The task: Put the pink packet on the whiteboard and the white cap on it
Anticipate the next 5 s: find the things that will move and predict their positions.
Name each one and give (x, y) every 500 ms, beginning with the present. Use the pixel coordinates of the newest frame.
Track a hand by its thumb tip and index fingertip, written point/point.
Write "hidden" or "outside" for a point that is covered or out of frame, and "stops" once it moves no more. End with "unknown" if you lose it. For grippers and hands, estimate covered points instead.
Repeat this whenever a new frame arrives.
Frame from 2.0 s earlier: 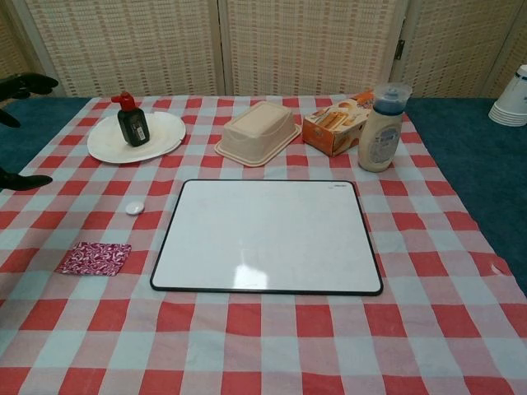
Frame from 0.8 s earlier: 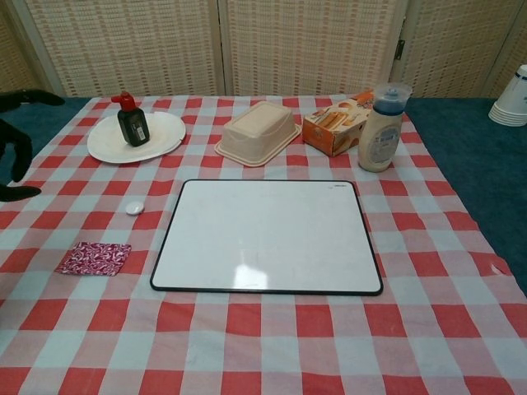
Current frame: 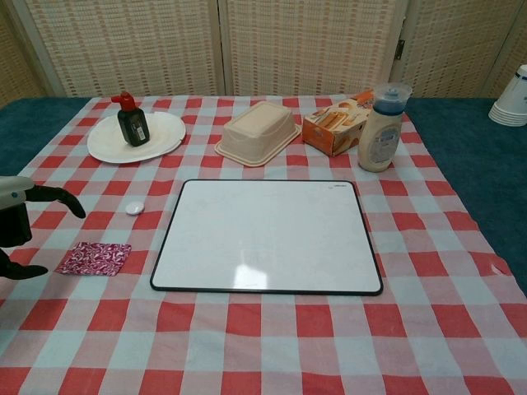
pink patterned packet: (95, 258) (95, 258) (95, 258) (95, 258) (94, 259) (98, 255) (109, 246) (167, 222) (237, 217) (264, 221) (268, 225)
robot hand: (47, 270)/(83, 216) (74, 261)/(99, 217) (84, 279)/(108, 236) (87, 279)/(111, 238) (89, 277)/(111, 241) (94, 272)/(114, 239) (104, 262)/(124, 228) (162, 239)/(179, 206) (231, 233)/(245, 202) (262, 236)/(274, 206) (252, 228)/(266, 192)

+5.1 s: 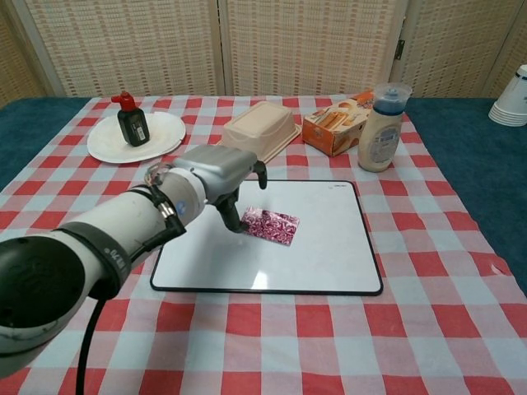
small round white cap: hidden (135, 208) (135, 208) (135, 208) (135, 208) (137, 208) (155, 196) (245, 202) (284, 219) (280, 219) (277, 221)
robot hand: (248, 226)/(263, 188) (140, 199)/(150, 179) (136, 214)/(145, 196) (135, 216)/(144, 199) (134, 215)/(142, 199) (134, 216)/(141, 201) (152, 204)/(159, 189) (243, 212)/(249, 195) (283, 229)/(288, 211) (280, 228)/(285, 210) (274, 225)/(281, 202)

